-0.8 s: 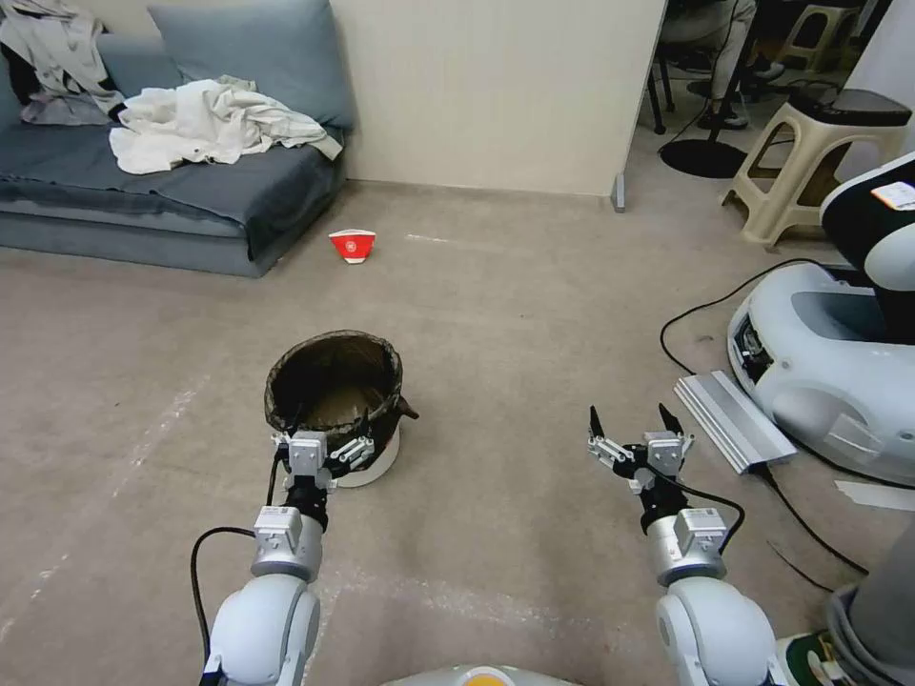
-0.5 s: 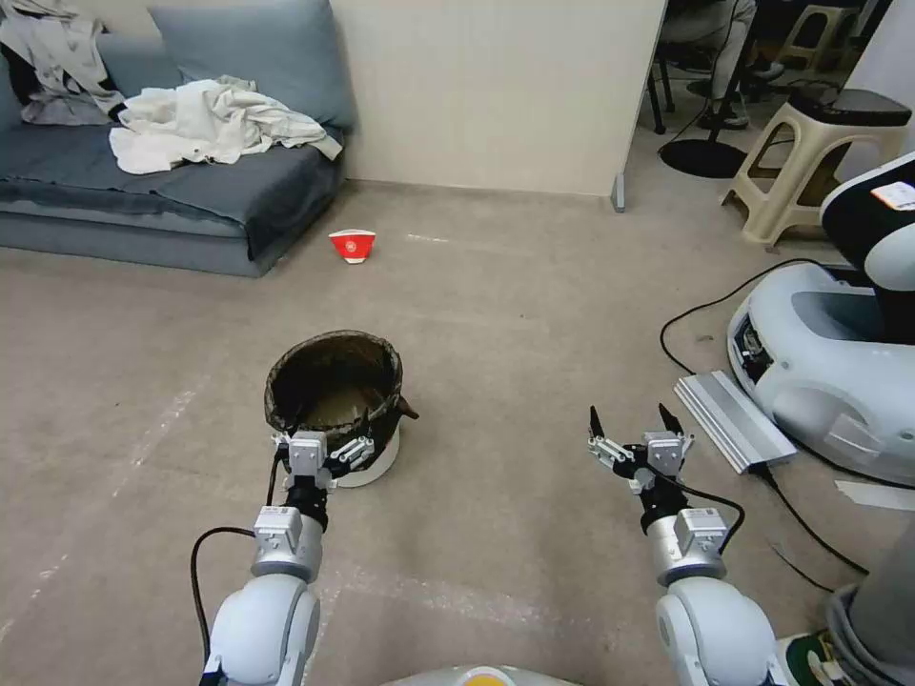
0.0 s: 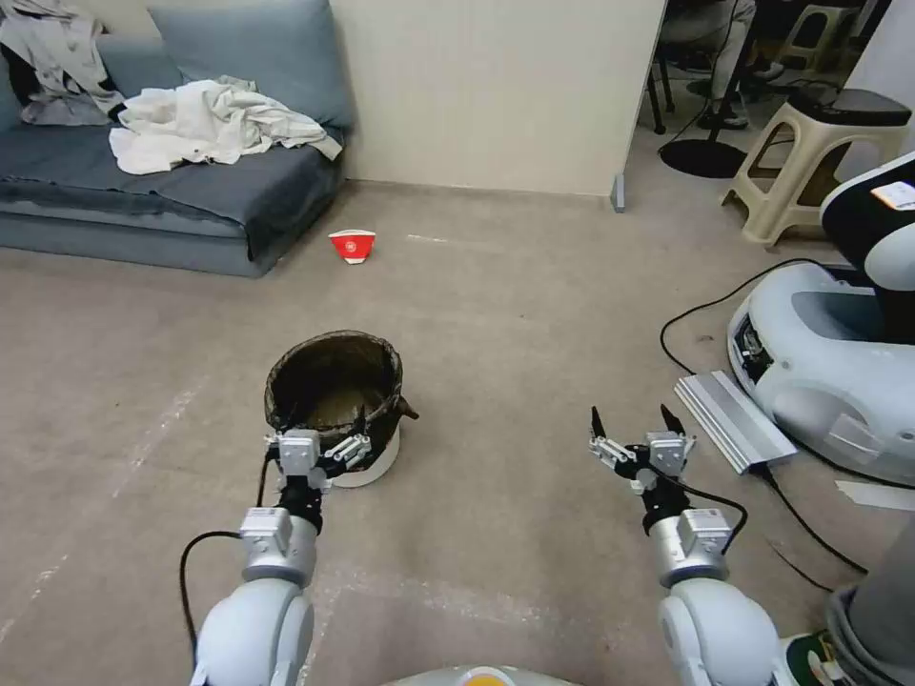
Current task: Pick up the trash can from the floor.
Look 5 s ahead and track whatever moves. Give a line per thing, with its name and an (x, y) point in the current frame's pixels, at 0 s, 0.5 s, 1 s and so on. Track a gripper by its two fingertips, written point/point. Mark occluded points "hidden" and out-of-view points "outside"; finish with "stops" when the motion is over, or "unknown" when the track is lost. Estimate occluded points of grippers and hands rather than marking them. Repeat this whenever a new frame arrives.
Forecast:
trash can with black liner: (337, 406) (337, 406) (343, 405) (369, 398) (404, 392) (425, 390) (439, 389) (438, 405) (437, 423) (435, 446) (435, 464)
robot's left gripper: (300, 405)/(366, 406) (274, 408)/(347, 402) (274, 416)/(346, 410) (268, 418)/(341, 411) (266, 419)/(339, 411) (265, 420)/(339, 412) (261, 419)/(336, 411) (261, 418)/(336, 410) (262, 418)/(336, 410) (267, 418)/(339, 410) (309, 431)/(370, 421)
robot's right gripper: (661, 401)/(594, 403) (729, 397)/(648, 390) (725, 391)/(646, 385) (720, 386)/(643, 381) (716, 384)/(639, 380) (715, 383)/(638, 379) (711, 383)/(635, 380) (706, 384)/(631, 382) (703, 385)/(629, 383) stops

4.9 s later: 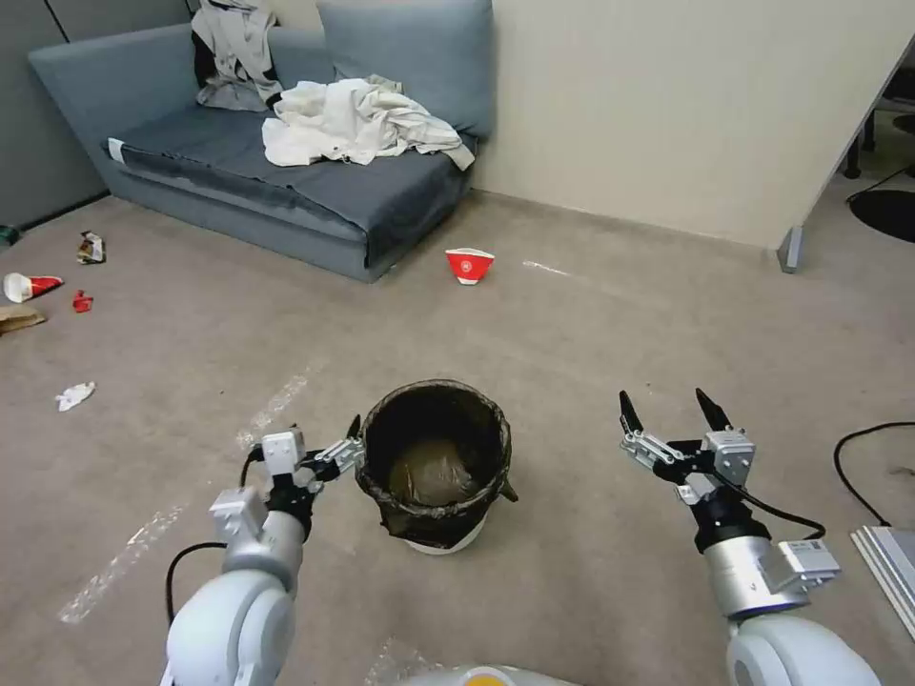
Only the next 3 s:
trash can with black liner: (435, 464) (435, 464) (435, 465) (435, 467) (432, 465) (425, 456) (417, 446)
robot's left gripper: (299, 426)/(362, 416) (336, 458)/(392, 450) (344, 463)/(390, 453) (367, 462)/(378, 459) (369, 452)/(370, 452) (357, 430)/(358, 430) (345, 433)/(345, 433)
robot's right gripper: (700, 385)/(624, 387) (710, 391)/(634, 391) (717, 393)/(639, 393) (714, 394)/(637, 394) (713, 394)/(636, 395) (713, 395)/(635, 396) (719, 388)/(640, 390)

